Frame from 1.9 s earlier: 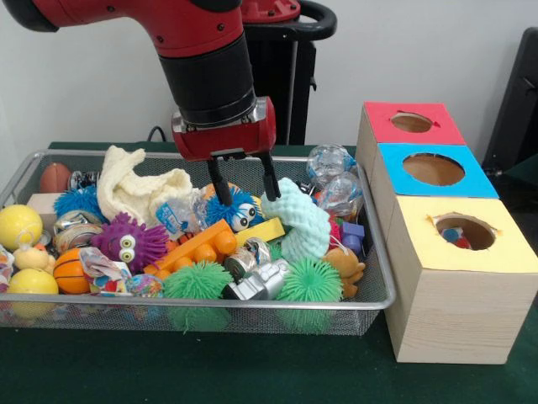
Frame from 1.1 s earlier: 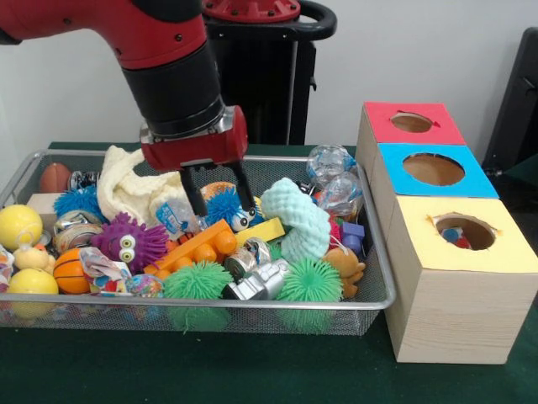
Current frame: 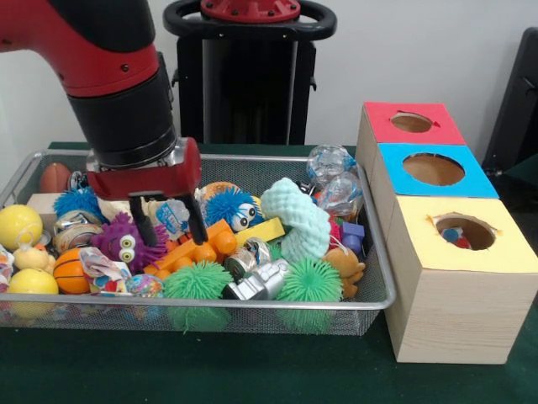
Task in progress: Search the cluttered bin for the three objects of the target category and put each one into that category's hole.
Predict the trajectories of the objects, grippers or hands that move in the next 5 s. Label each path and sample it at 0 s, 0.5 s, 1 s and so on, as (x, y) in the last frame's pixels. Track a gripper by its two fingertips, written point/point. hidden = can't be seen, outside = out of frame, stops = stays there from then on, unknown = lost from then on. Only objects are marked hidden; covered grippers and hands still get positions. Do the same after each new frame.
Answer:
long orange building block: (193, 252) (193, 252) (193, 252) (189, 251) (185, 250) (175, 247) (168, 239) (151, 235) (150, 233) (160, 235) (159, 229)
purple spiky toy: (129, 243) (129, 243) (129, 243) (129, 243) (129, 243) (126, 242) (123, 242) (116, 239) stops
silver toy figure: (259, 283) (259, 283) (258, 285) (255, 289) (251, 286) (245, 280) (257, 279) stops
crushed metal can: (247, 259) (247, 259) (246, 260) (243, 261) (232, 256) (214, 252) (209, 249) (214, 253) (216, 254) (222, 256) (222, 256)
gripper: (194, 244)/(158, 248) (243, 250)/(206, 256) (264, 272)/(231, 277) (268, 280)/(236, 285) (255, 272)/(224, 277) (230, 266)/(200, 271) (189, 265)/(158, 269) (161, 262)/(131, 265) (159, 258)/(128, 261) (178, 243)/(148, 247) (175, 236)/(145, 239)

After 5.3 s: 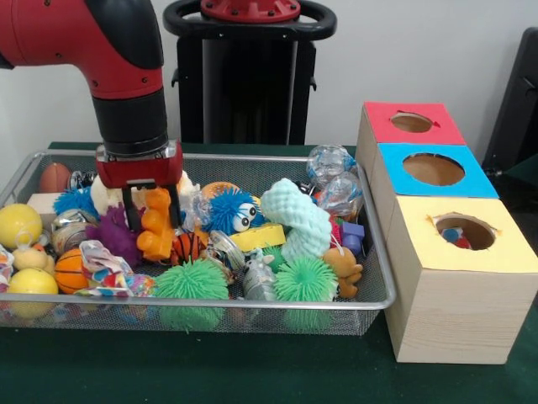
long orange building block: (156, 223) (164, 229) (165, 231) (165, 232) (163, 235) (161, 240) (168, 237) stops
purple spiky toy: (118, 237) (129, 242) stops
gripper: (171, 226)/(141, 229) (168, 198)/(138, 201) (187, 186)/(155, 188) (225, 229)/(193, 233) (223, 247)/(193, 251) (185, 243)/(155, 246) (148, 224)/(117, 225) (135, 227)/(103, 227) (162, 236)/(127, 237) (179, 247)/(143, 249) (142, 256)/(104, 256)

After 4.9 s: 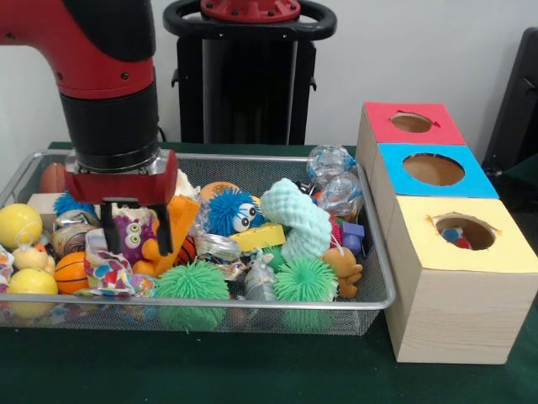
gripper: (159, 254)/(122, 254) (99, 258)/(61, 256) (80, 261)/(41, 258) (140, 264)/(100, 263) (177, 251)/(140, 252) (161, 214)/(128, 214) (151, 196)/(118, 196) (202, 202)/(168, 203) (257, 217)/(225, 221) (225, 236)/(191, 237) (163, 247)/(128, 246)

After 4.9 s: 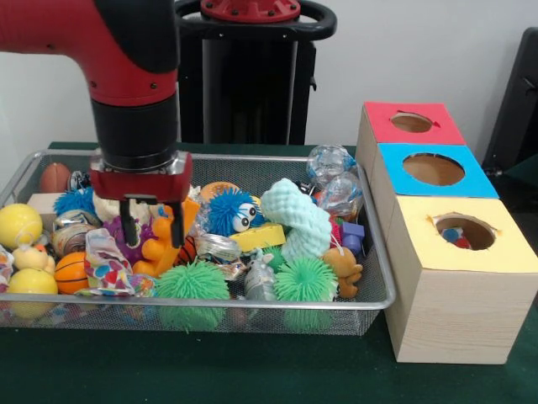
polka-dot wrapping paper: (108, 268) (107, 268) (98, 276) (89, 279) (89, 273) (84, 267) (81, 263) (85, 262) (92, 260) (97, 256) (97, 256)
long orange building block: (168, 237) (168, 237) (170, 244) (173, 249) stops
purple spiky toy: (131, 241) (131, 241) (127, 245) (123, 248) (123, 245) (128, 242) (131, 241) stops
gripper: (174, 246)/(139, 245) (142, 254)/(107, 252) (159, 284)/(126, 283) (147, 288)/(115, 287) (147, 280)/(115, 279) (116, 245)/(94, 244) (99, 241)/(99, 241) (100, 240)/(100, 240) (100, 196)/(100, 196) (115, 137)/(115, 137) (175, 158)/(175, 158)

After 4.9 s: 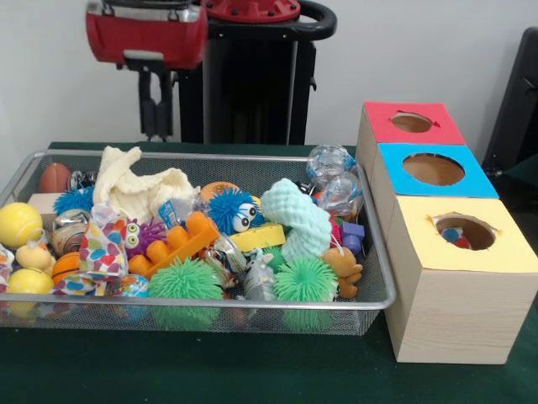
gripper: (155, 138)/(155, 138) (204, 209)/(194, 209) (219, 212)/(185, 213) (202, 209)/(168, 209) (170, 183)/(133, 182) (169, 180)/(131, 178) (162, 200)/(122, 198) (149, 234)/(110, 232) (149, 259)/(111, 257) (133, 265)/(98, 263) (109, 256)/(77, 254)

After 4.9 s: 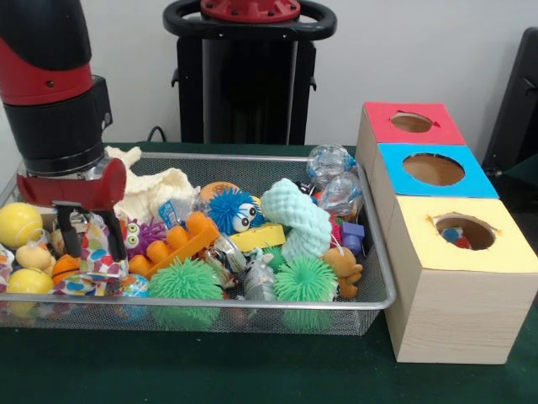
polka-dot wrapping paper: (97, 258) (97, 258) (103, 264) (104, 274) (89, 271) (88, 270) (87, 269) (84, 268) (85, 237) (76, 167) (163, 156)
gripper: (113, 261)/(81, 259) (111, 253)/(78, 252) (136, 268)/(102, 267) (141, 288)/(108, 288) (136, 274)/(105, 274) (146, 272)/(117, 273) (134, 270)/(134, 270) (127, 269)/(127, 269) (129, 229)/(129, 229) (122, 142)/(122, 142) (179, 118)/(179, 118)

